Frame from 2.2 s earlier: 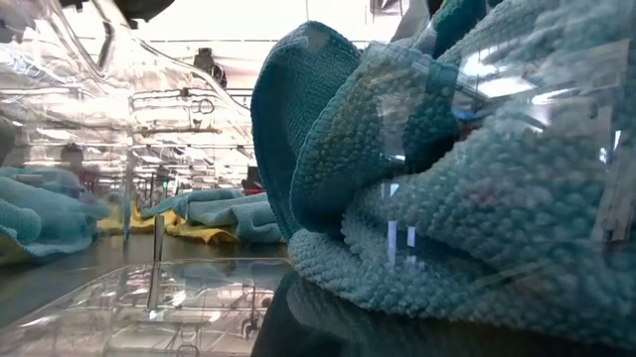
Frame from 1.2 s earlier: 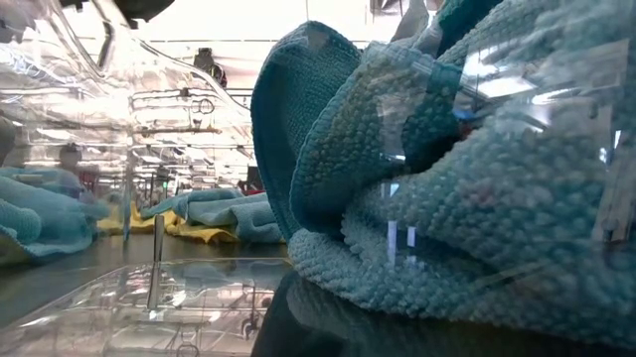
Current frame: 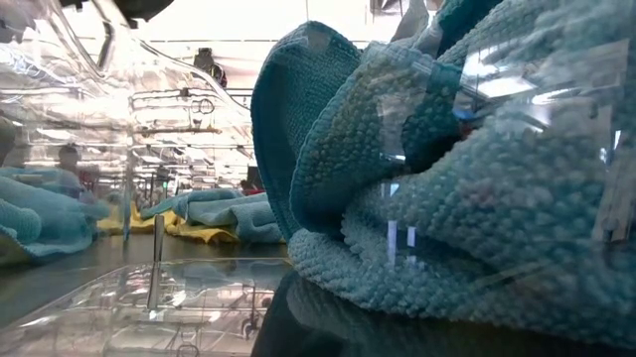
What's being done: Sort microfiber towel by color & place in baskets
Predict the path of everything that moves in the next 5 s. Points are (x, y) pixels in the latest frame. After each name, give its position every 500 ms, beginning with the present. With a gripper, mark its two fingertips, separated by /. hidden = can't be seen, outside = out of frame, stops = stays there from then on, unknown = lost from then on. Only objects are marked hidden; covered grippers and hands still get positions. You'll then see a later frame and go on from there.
light blue microfiber towel: (248, 216) (248, 216) (248, 216) (248, 216) (248, 216) (248, 216) (248, 216) (248, 218) (247, 212) (245, 201) (254, 158)
left gripper: outside outside outside outside (191, 30)/(153, 20) (218, 93)/(190, 89) (244, 156)/(227, 159) (256, 190)/(238, 192) (260, 197)/(243, 197) (259, 184)/(244, 184) (267, 138)/(253, 138)

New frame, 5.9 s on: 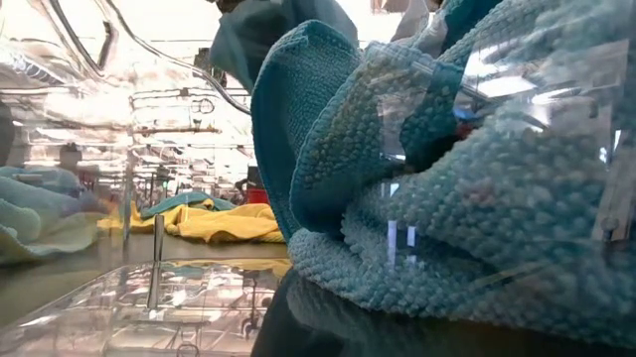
light blue microfiber towel: (284, 44) (298, 25) (323, 20) (330, 15) (332, 13) (348, 8) hidden hidden (441, 13) (279, 41) (214, 106)
left gripper: (293, 15)/(278, 18) outside outside outside outside (236, 3)/(222, 8) (205, 12)/(197, 6) (201, 15)/(193, 10) (200, 17)/(191, 12) outside outside

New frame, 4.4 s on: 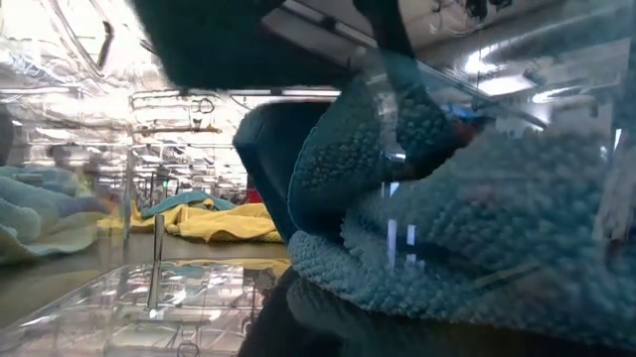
light blue microfiber towel: (298, 25) (204, 104) (253, 113) (253, 128) (246, 134) (212, 136) (177, 138) (149, 139) (149, 141) (219, 157) (290, 172)

